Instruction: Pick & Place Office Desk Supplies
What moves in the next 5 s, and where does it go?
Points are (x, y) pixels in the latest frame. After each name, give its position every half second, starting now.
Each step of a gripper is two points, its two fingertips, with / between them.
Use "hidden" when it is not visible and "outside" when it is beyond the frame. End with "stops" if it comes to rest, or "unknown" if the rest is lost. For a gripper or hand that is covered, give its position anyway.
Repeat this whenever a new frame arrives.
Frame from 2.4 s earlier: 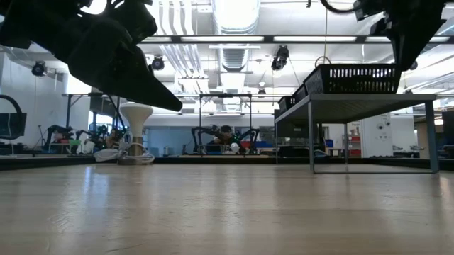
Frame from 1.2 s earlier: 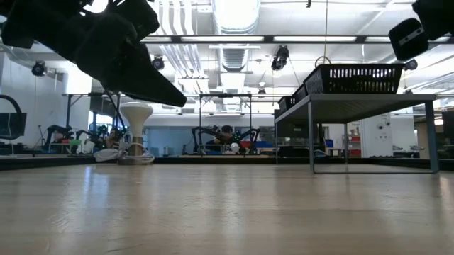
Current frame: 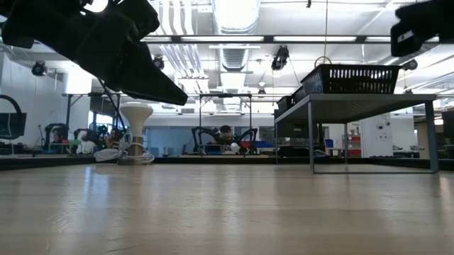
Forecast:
black slotted plastic basket: (350, 79) (350, 79) (349, 79) (345, 79) (342, 79) (342, 79) (342, 79) (342, 79) (342, 79) (341, 79) (335, 79)
robot's left gripper: (186, 101)/(186, 98) (186, 101)/(187, 98) (188, 100)/(189, 98) (188, 100)/(189, 98) (189, 99)/(190, 96) (195, 101)/(196, 97) (200, 104)/(202, 102) (198, 108)/(200, 107) (197, 111)/(198, 109) stops
robot's right gripper: (399, 15)/(399, 15) (397, 7)/(397, 7) (395, 23)/(395, 23) (398, 21)/(398, 21) (375, 11)/(375, 11) (413, 53)/(413, 53) (378, 131)/(381, 129) (318, 120)/(333, 121) (299, 119)/(314, 120) (301, 121)/(307, 121) (303, 121)/(304, 121)

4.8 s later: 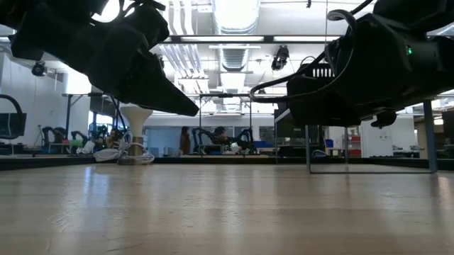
black slotted plastic basket: (339, 79) (328, 79) (318, 79) (310, 79) (305, 79) stops
gray metal shelf riser: (353, 120) (340, 120) (329, 120) (324, 120) (320, 120) stops
black slotted plastic basket: (304, 105) (292, 105) hidden hidden hidden hidden hidden (282, 105) stops
robot's right gripper: (303, 121)/(304, 121) (293, 120)/(294, 120) (281, 117)/(282, 117) (268, 120)/(274, 121) (254, 123)/(268, 124) (298, 82)/(298, 88) (358, 21)/(357, 22) (372, 25)/(372, 25) (375, 53)/(375, 53) (366, 58)/(366, 58) (358, 73)/(358, 73)

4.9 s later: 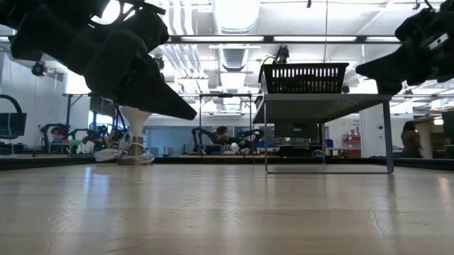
robot's left gripper: (194, 116)/(195, 115) (194, 116)/(195, 115) (195, 115)/(196, 115) (196, 115)/(197, 114) (195, 116)/(196, 115) (200, 108)/(202, 106) (182, 125)/(179, 125) (131, 120)/(123, 117) (126, 89)/(122, 80) (112, 63)/(100, 57) (111, 59)/(99, 50)
robot's right gripper: (357, 71)/(357, 71) (357, 79)/(356, 79) (356, 82)/(356, 82) (361, 63)/(361, 63) stops

